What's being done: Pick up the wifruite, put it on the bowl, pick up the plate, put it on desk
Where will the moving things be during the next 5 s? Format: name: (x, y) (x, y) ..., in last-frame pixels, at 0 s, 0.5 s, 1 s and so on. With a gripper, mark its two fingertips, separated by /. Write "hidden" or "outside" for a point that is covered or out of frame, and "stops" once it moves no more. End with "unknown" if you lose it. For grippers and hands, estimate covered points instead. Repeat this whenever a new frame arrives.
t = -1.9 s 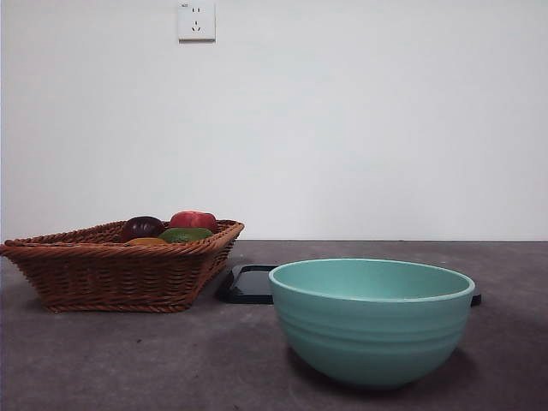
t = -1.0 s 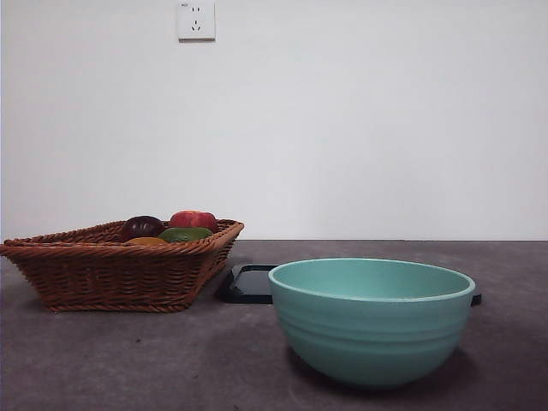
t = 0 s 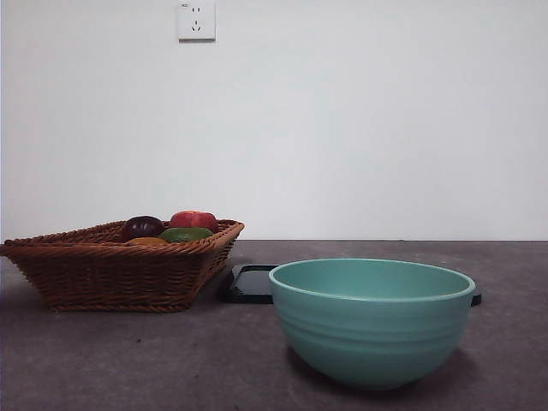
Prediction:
orange fruit: (146, 258) (146, 258) (146, 258) (146, 258) (146, 258) (145, 258) (142, 257) (128, 220) (153, 114) (266, 114) (346, 182)
left gripper: outside outside outside outside (49, 144)/(136, 117) (103, 245)/(180, 239) (100, 270)/(168, 266) (100, 224)/(154, 223) (121, 118)/(188, 118) (229, 135)/(310, 116) (304, 204)/(395, 189)

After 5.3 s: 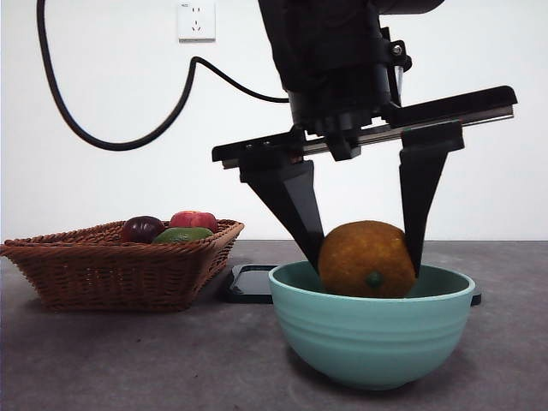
orange fruit: (367, 261) (358, 300) (360, 319) (370, 321) stops
left gripper: (323, 276)/(416, 277) (312, 308)/(404, 311) (315, 307)/(413, 311) (310, 215)/(436, 209) outside outside outside outside outside outside outside
right gripper: outside outside outside outside outside outside outside outside (494, 75)/(543, 101) (435, 195)/(515, 212) (420, 262)/(492, 269)

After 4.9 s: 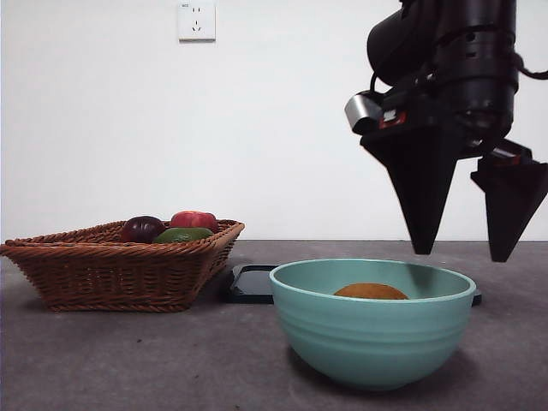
orange fruit: (370, 321) (370, 321) (367, 312) (354, 253) hidden hidden hidden hidden hidden hidden hidden
teal bowl: (372, 322) (372, 322) (368, 313) (350, 255) (334, 228) (321, 258) (318, 261) stops
right gripper: (422, 254)/(499, 262) (412, 287)/(459, 289) (401, 289)/(412, 282) (387, 235)/(396, 230) (368, 211)/(375, 209) (353, 244)/(360, 242) (329, 104)/(382, 118) outside outside outside outside

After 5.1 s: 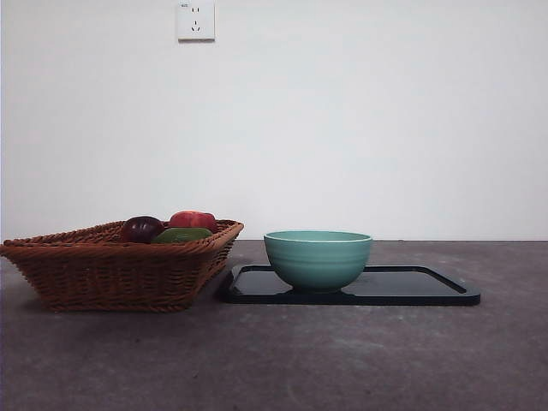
orange fruit: hidden hidden hidden hidden hidden hidden hidden hidden (315, 192) (297, 114) (207, 45)
left gripper: outside outside (274, 84)/(360, 43) (287, 173)/(360, 161) (292, 217)/(360, 216) (293, 238)/(360, 242) (293, 254)/(355, 259) (298, 263)/(346, 266) (298, 219)/(340, 224) (275, 110)/(323, 114) (176, 35)/(239, 45)

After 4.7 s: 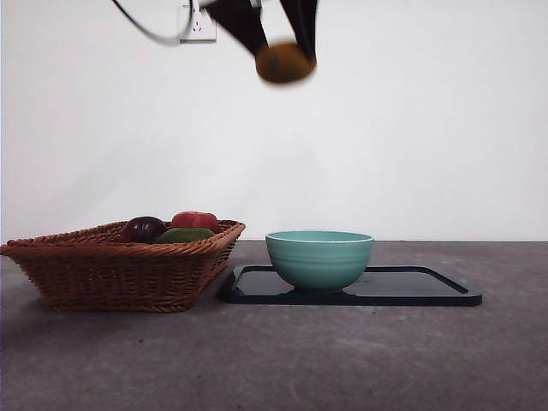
orange fruit: (285, 63) (157, 34) (93, 96) (135, 184) (140, 244) (144, 258) stops
left gripper: (262, 59)/(312, 62) (122, 20)/(193, 34) (62, 90)/(132, 102) (109, 181)/(166, 186) (116, 242)/(170, 246) (114, 259)/(169, 262) (101, 240)/(188, 237) (78, 121)/(163, 99) outside outside outside

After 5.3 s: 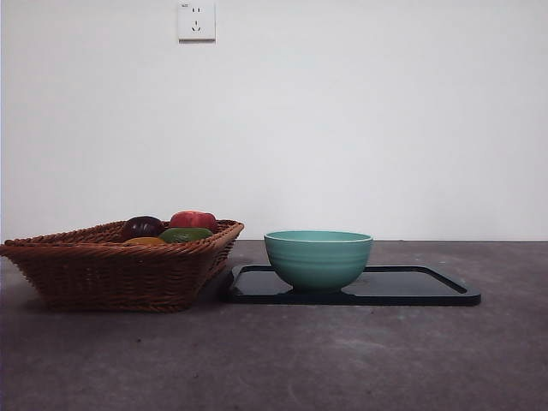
teal bowl: (318, 261) (318, 261) (315, 261) (312, 260) (355, 157) (361, 65) (356, 193) (359, 318) (355, 323) stops
right gripper: outside (409, 112)/(479, 139) (365, 183)/(417, 197) (355, 250)/(362, 252) (400, 143)/(408, 145) (418, 51)/(430, 54) (417, 173)/(431, 171) (419, 296)/(434, 291) (372, 258)/(474, 270) outside outside

